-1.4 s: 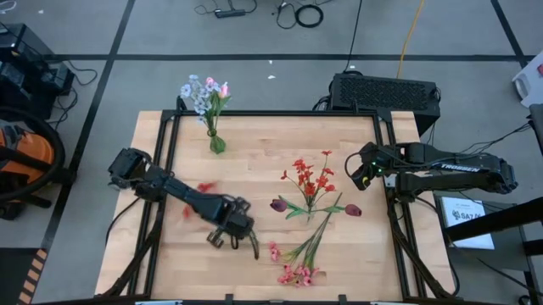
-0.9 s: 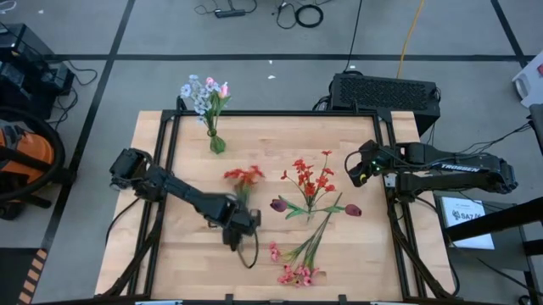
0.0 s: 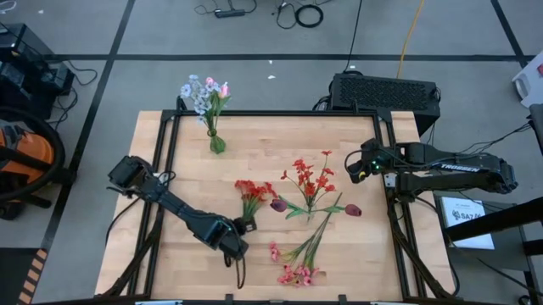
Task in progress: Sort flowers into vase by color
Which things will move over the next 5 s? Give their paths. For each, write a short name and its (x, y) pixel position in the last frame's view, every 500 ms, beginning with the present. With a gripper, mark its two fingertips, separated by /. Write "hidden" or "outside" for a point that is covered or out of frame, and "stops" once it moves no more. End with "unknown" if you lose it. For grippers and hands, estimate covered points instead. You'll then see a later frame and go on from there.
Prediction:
red flower bunch: (250, 206) (250, 206) (250, 206) (250, 206) (255, 204) (253, 189) (227, 158) (248, 167) (281, 173) (309, 186) (325, 201)
robot's left gripper: (244, 226)/(240, 227) (244, 223)/(245, 228) (243, 222)/(247, 224) (242, 221)/(250, 225) (242, 220)/(249, 223) (261, 196)/(261, 197) (242, 174)/(243, 174) (257, 187)/(257, 188) (287, 191)/(287, 192) (319, 198)/(320, 199) (325, 201)/(325, 202)

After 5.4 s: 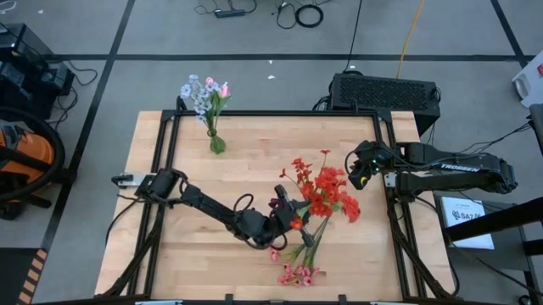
robot's left gripper: (321, 199)/(322, 200) (323, 202)/(324, 203) (321, 197)/(325, 203) (307, 195)/(314, 205) (272, 191)/(281, 200) (266, 205)/(274, 215) (254, 227)/(260, 236) (225, 218)/(231, 227) (219, 232)/(221, 241) (218, 243)/(219, 252) (221, 248)/(223, 258)
robot's right gripper: (351, 168)/(354, 164) (351, 168)/(354, 164) (351, 168)/(354, 164) (351, 168)/(354, 164) (356, 178)/(358, 174) (366, 192)/(367, 190) (371, 203)/(371, 203) (360, 240)/(360, 240) (339, 268)/(339, 268) (320, 259)/(318, 256) (317, 256)/(309, 246)

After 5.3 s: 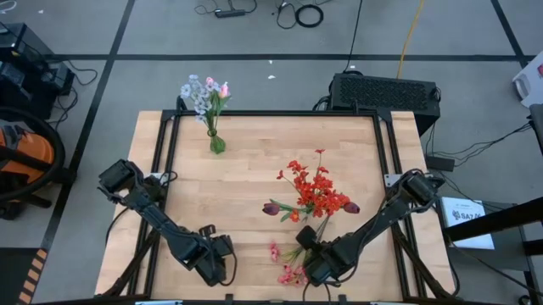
pink flower bunch: (302, 254) (297, 258) (291, 263) (283, 263) (266, 249) (249, 234) (241, 224) (244, 220) (247, 215) (247, 209) (244, 201)
dark purple tulip: (285, 210) (285, 210) (285, 210) (285, 210) (285, 210) (286, 209) (289, 207) (289, 202) (290, 198) (289, 192) (288, 184)
robot's left gripper: (223, 250)/(225, 259) (227, 251)/(229, 260) (227, 252)/(229, 261) (225, 249)/(226, 258) (226, 247)/(228, 254) (215, 245)/(217, 252) (230, 253)/(232, 259) (225, 224)/(226, 232) (238, 223)/(239, 238) (247, 218)/(247, 239) (253, 207)/(254, 227)
robot's right gripper: (315, 256)/(305, 244) (312, 257)/(305, 247) (314, 259)/(313, 258) (292, 275)/(292, 275) (269, 262)/(269, 261) (258, 240)/(258, 240) (251, 229)/(251, 228) (253, 223)/(253, 222) (252, 220)/(252, 219) (249, 217)/(250, 216) (244, 214)/(244, 213)

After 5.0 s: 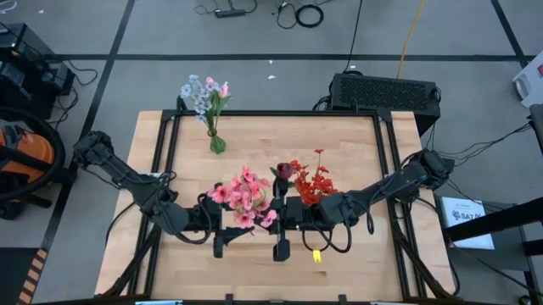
pink flower bunch: (244, 201) (245, 200) (243, 195) (235, 181) (226, 167) (216, 154) (207, 148) stops
dark purple tulip: (288, 184) (289, 182) (291, 181) (295, 181) (300, 181) (302, 181) (295, 186) (278, 201) (266, 215) stops
robot's left gripper: (253, 207)/(254, 227) (255, 216)/(255, 217) (256, 214)/(256, 215) (252, 204)/(252, 205) (240, 192)/(240, 193) (226, 179)/(226, 180) (220, 175)/(220, 175) stops
robot's right gripper: (244, 214)/(244, 213) (243, 213)/(244, 212) (247, 213)/(248, 206) (257, 214)/(257, 203) (266, 220)/(266, 208) (267, 217)/(268, 206) (270, 217)/(270, 207) (270, 215)/(271, 204) (269, 209)/(270, 198) (319, 179)/(320, 171) (354, 151)/(354, 151)

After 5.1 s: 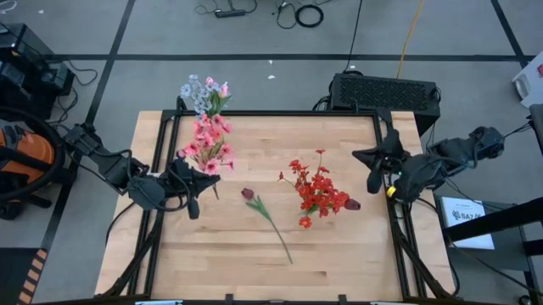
pink flower bunch: (208, 149) (203, 132) (199, 114) (187, 107) (186, 99) (191, 99) (197, 100) (199, 103) (199, 104) (202, 109) (201, 108)
robot's left gripper: (220, 176)/(221, 177) (233, 169)/(234, 170) (217, 140)/(217, 140) (211, 123)/(212, 123) (205, 113)/(205, 113) (211, 115)/(211, 116) (214, 116)/(214, 116) (213, 123)/(214, 124) (210, 121)/(216, 127) (209, 125)/(216, 131) (204, 123)/(211, 129)

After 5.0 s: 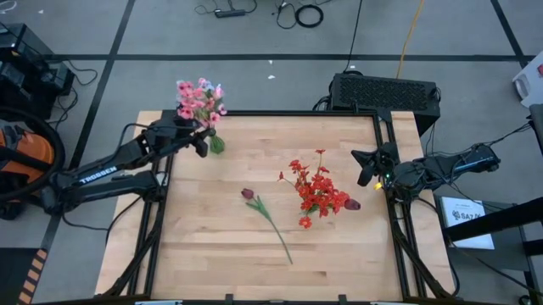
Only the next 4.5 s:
robot's left gripper: (204, 123)/(211, 129) (201, 130)/(207, 135) (207, 145)/(212, 149) (223, 168)/(227, 171) (243, 198)/(247, 201) (256, 211)/(262, 211) (259, 218)/(265, 217) (261, 218)/(268, 218) (265, 220)/(272, 220) (263, 220)/(269, 222)
robot's right gripper: (352, 152)/(352, 152) (352, 152)/(352, 152) (351, 154)/(351, 154) (349, 158)/(349, 158) (348, 163)/(348, 163) (348, 163)/(348, 163) (348, 164)/(348, 164) stops

